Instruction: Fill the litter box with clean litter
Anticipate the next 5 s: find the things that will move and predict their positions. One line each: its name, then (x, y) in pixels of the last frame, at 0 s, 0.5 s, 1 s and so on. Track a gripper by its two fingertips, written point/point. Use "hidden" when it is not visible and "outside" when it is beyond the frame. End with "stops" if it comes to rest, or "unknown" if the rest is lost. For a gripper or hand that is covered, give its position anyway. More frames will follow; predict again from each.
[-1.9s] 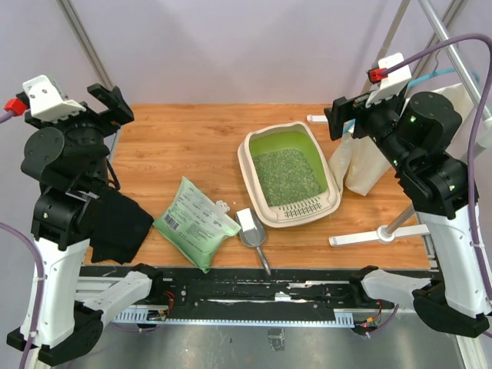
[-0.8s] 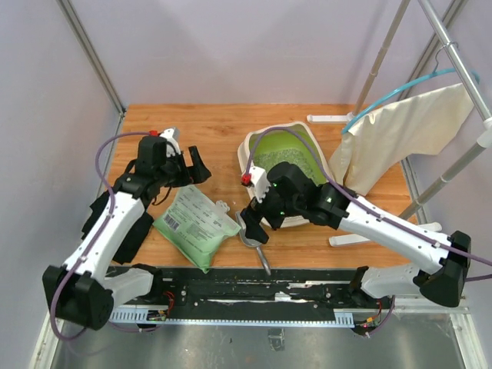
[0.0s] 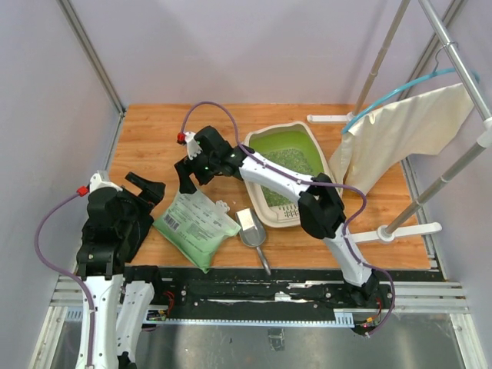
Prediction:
green litter bag: (195, 224) (195, 224) (194, 224) (207, 225) (207, 225) (207, 225) (207, 225) (206, 227) (204, 229) (200, 233) (199, 234)
white bag clip: (218, 209) (218, 209) (215, 214) (234, 218) (234, 218) (234, 218) (234, 218) (234, 217) (231, 215) (225, 213) (223, 213)
robot's left gripper: (144, 202)/(162, 183) (144, 200)/(163, 182) (142, 198)/(161, 181) (133, 185)/(155, 170) (169, 178)/(189, 171) (205, 161)/(219, 175) (217, 164)/(221, 179) (219, 187)/(221, 199) (217, 188)/(220, 201) (203, 196)/(208, 207) (197, 200)/(204, 210)
robot's right gripper: (181, 192)/(195, 179) (186, 192)/(191, 190) (188, 186)/(188, 185) (182, 164)/(183, 163) (229, 203)/(240, 189) (263, 229)/(275, 208) (271, 228)/(285, 206) (269, 230)/(283, 208) (270, 230)/(284, 207) (262, 238)/(276, 219) (268, 233)/(287, 219)

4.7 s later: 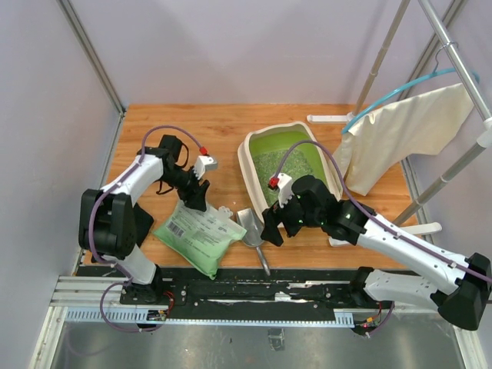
green litter bag: (199, 234) (199, 234) (199, 233) (199, 232) (199, 232) (199, 232) (199, 232) (199, 231) (199, 226) (199, 213) (198, 199)
beige and green litter box: (288, 175) (288, 175) (287, 173) (284, 165) stops
robot's left gripper: (200, 200)/(206, 210) (195, 197)/(203, 207) (188, 186)/(201, 200) (180, 174)/(197, 188) (162, 174)/(187, 169) (159, 200)/(179, 185) (173, 192)/(191, 181) (188, 202)/(198, 193) (195, 196)/(195, 196) (194, 179)/(194, 179) (194, 174)/(194, 174)
robot's right gripper: (262, 236)/(277, 219) (282, 245)/(305, 235) (284, 237)/(307, 225) (281, 228)/(304, 215) (274, 230)/(296, 215) (266, 241)/(284, 226) (259, 243)/(274, 228) (258, 243)/(273, 228) (251, 237)/(267, 221) (239, 217)/(255, 200) (214, 188)/(230, 170)

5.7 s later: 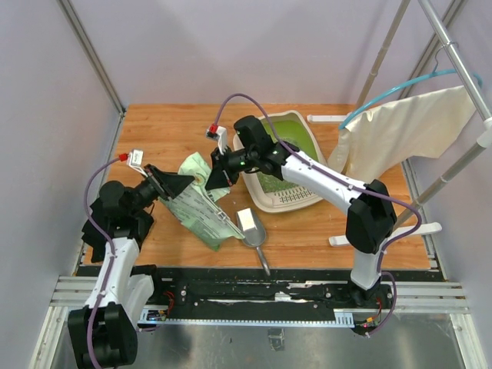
green litter bag: (199, 201) (201, 202) (200, 202) (199, 203) (194, 209) (194, 214) stops
white bag clip: (219, 214) (210, 215) (212, 211) (213, 208) (213, 204) hidden hidden hidden (268, 227) (281, 239) (288, 246)
robot's left gripper: (190, 175)/(193, 176) (189, 167)/(196, 169) (195, 166)/(195, 166) (191, 168)/(191, 168) (180, 176)/(180, 176) (178, 182)/(178, 182) stops
robot's right gripper: (206, 187)/(206, 186) (199, 187)/(200, 186) (200, 184)/(201, 183) (214, 181)/(228, 166) (208, 225)/(220, 200) (211, 220)/(217, 206) (209, 217)/(215, 202) (211, 210)/(213, 207) (238, 207)/(241, 203) (289, 243)/(292, 241) (284, 245)/(298, 238)

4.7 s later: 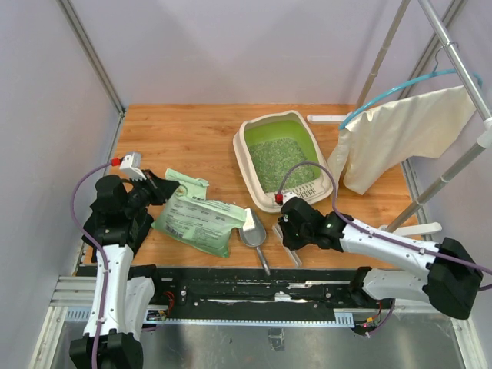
green litter bag: (196, 214) (198, 214) (203, 215) (205, 213) (204, 210) (205, 210) (206, 218) (206, 221) (208, 222) (210, 214) (209, 215)
robot's left gripper: (177, 182)/(178, 182) (179, 182)/(179, 182) (186, 181)/(186, 181) (188, 182)/(188, 182) (164, 160)/(180, 167) (168, 157)/(185, 175) (179, 169)/(189, 194) (184, 174)/(190, 194) (186, 187)/(186, 187) (185, 178)/(186, 178) (181, 186)/(181, 187)
robot's right gripper: (285, 242)/(288, 241) (285, 237)/(301, 228) (228, 205)/(244, 184) (203, 193)/(206, 186) (204, 182)/(204, 181) (195, 190)/(195, 189) (195, 199)/(195, 198) (195, 202)/(194, 200) (195, 193)/(195, 183) (228, 188)/(233, 176) (221, 205)/(225, 196)

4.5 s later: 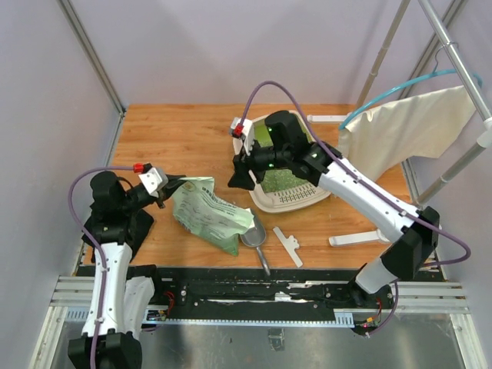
green litter bag: (210, 214) (209, 215) (208, 216) (208, 216) (207, 209) (207, 209) (206, 209) (205, 211) (205, 215) (201, 209) (197, 203)
robot's left gripper: (186, 178)/(186, 178) (181, 186)/(182, 186) (180, 188)/(180, 188) (181, 188)/(181, 188) (178, 185)/(179, 186) (176, 185)/(176, 185) (178, 188)/(178, 188) (181, 199)/(182, 200) (178, 205)/(179, 205) (169, 185)/(169, 186) (174, 192)/(174, 193)
robot's right gripper: (228, 184)/(233, 171) (222, 204)/(226, 195) (218, 206)/(222, 199) (215, 213)/(216, 212) (221, 180)/(222, 179) (243, 181)/(264, 166) (258, 242)/(278, 231) (238, 232)/(255, 213) (225, 222)/(231, 204) (218, 194)/(218, 193) (219, 191)/(222, 184)

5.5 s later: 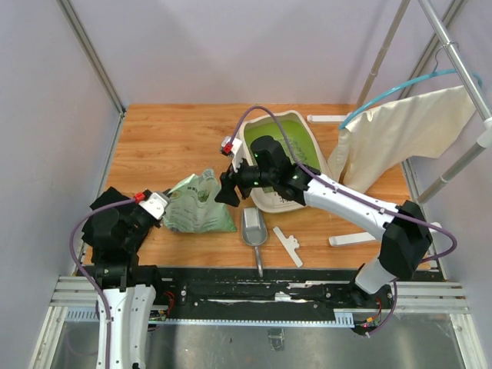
green litter bag: (197, 204) (197, 202) (199, 192) (199, 191) (199, 189) stops
metal scoop: (254, 236) (254, 236) (254, 236) (254, 236) (254, 236) (254, 236) (254, 235) (251, 231) (247, 227) (244, 222) (241, 214)
robot's left gripper: (171, 191)/(171, 191) (167, 183)/(170, 185) (177, 166)/(177, 166) (176, 161)/(182, 166) (169, 155)/(182, 165) (155, 152)/(175, 162) (157, 164)/(177, 170) (168, 173)/(180, 173) (200, 194)/(210, 194) (212, 198)/(223, 199) (218, 199)/(227, 201)
robot's right gripper: (215, 199)/(223, 185) (224, 207)/(235, 191) (249, 215)/(263, 198) (258, 232)/(273, 221) (258, 243)/(276, 234) (253, 260)/(272, 249) (253, 258)/(268, 251) (255, 252)/(257, 251) (265, 244)/(266, 242) (271, 224)/(272, 222) (267, 217)/(267, 215)

